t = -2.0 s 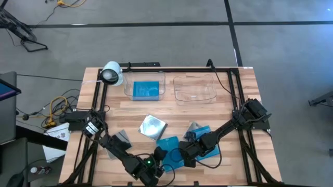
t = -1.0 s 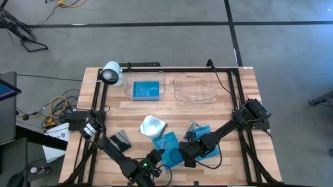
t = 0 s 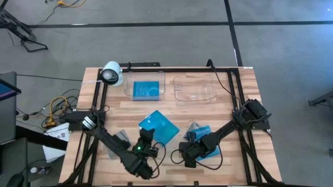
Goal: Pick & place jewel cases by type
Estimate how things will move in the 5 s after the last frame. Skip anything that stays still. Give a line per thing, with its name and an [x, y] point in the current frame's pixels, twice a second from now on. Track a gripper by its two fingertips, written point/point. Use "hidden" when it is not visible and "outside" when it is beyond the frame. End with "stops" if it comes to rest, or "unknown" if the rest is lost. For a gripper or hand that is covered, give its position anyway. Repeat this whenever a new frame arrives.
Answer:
blue jewel case: [159, 128] [155, 108] [151, 88] [148, 83] [147, 86] [146, 88] stops
robot's left gripper: [154, 129]/[153, 129] [156, 114]/[156, 115] [147, 89]/[147, 89] [140, 76]/[140, 77] [146, 77]/[146, 78] [142, 81]/[142, 82] [145, 82]/[145, 83] [143, 83]/[143, 84] [144, 82]/[144, 85] [141, 85]/[140, 90] [143, 85]/[143, 90]

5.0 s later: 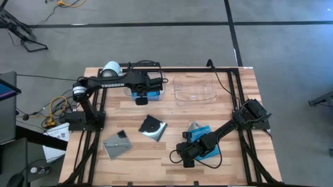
blue jewel case: [203, 143] [203, 143] [203, 143] [203, 143] [203, 143] [203, 143] [203, 143] [199, 146] [195, 149] [197, 150] [199, 151]
robot's left gripper: [143, 85]/[143, 90] [157, 98]/[156, 103] [153, 121]/[152, 125] [158, 136]/[158, 141] [157, 140]/[157, 145] [162, 144]/[162, 149] [162, 143]/[162, 148] [162, 143]/[162, 148] [165, 151]/[164, 155] [180, 157]/[178, 160] [184, 155]/[181, 159]
robot's right gripper: [180, 151]/[180, 151] [177, 151]/[177, 151] [196, 144]/[196, 144] [209, 137]/[209, 137] [214, 135]/[214, 135] [218, 135]/[218, 135] [217, 137]/[217, 137] [210, 139]/[210, 139] [204, 140]/[204, 140] [209, 143]/[209, 143] [216, 146]/[216, 146]

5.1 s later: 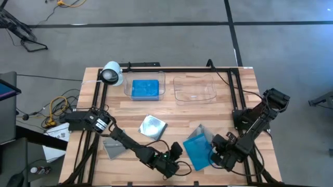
blue jewel case: [200, 152] [194, 154] [189, 157] [187, 157] [186, 157] [185, 157] [184, 156] [183, 150] [182, 148] [181, 147] [180, 146]
robot's left gripper: [183, 155]/[181, 158] [178, 153]/[175, 156] [173, 153]/[170, 157] [176, 160]/[173, 163] [176, 159]/[174, 161] [176, 159]/[173, 161] [176, 155]/[174, 157] [177, 146]/[175, 148] [176, 145]/[174, 146] [166, 140]/[163, 142] [164, 148]/[163, 152]
robot's right gripper: [216, 148]/[216, 148] [211, 151]/[211, 151] [202, 153]/[202, 153] [200, 153]/[200, 153] [198, 153]/[198, 153] [197, 152]/[197, 152] [195, 151]/[195, 151] [195, 151]/[195, 151] [195, 149]/[195, 149] [193, 146]/[193, 146] [193, 146]/[193, 146]

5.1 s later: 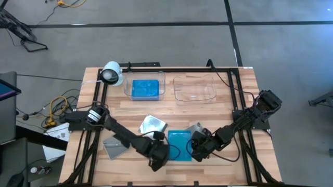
robot's right gripper: [193, 146]/[193, 146] [192, 146]/[192, 146] [192, 145]/[192, 145] [191, 146]/[192, 145] [190, 149]/[192, 146] [189, 152]/[191, 148] [184, 149]/[186, 145] [185, 150]/[187, 145] [186, 150]/[188, 143] [183, 148]/[186, 142] [185, 146]/[186, 143]

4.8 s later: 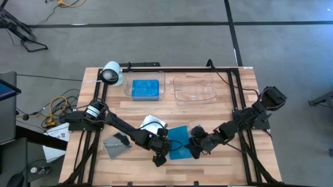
robot's left gripper: [168, 145]/[167, 149] [166, 140]/[165, 144] [164, 132]/[164, 137] [157, 128]/[158, 137] [160, 127]/[160, 137] [162, 127]/[162, 137] [162, 129]/[161, 136] [162, 131]/[162, 135] [162, 135]/[161, 136] stops

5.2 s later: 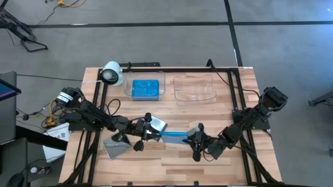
blue jewel case: [175, 138] [175, 139] [175, 140] [174, 141] [171, 142] [166, 140] [165, 135] stops
robot's left gripper: [161, 135]/[161, 137] [161, 135]/[160, 138] [161, 136]/[160, 139] [160, 135]/[159, 138] [160, 129]/[158, 135] [161, 123]/[158, 135] [161, 126]/[158, 137] [165, 128]/[162, 138] [165, 130]/[165, 131] stops
robot's right gripper: [183, 141]/[184, 139] [183, 141]/[183, 140] [182, 143]/[183, 141] [183, 145]/[183, 144] [180, 145]/[180, 144] [177, 142]/[177, 140] [174, 138]/[174, 137] [174, 136]/[174, 135] [174, 136]/[174, 135] [174, 136]/[174, 134] [174, 139]/[174, 132]

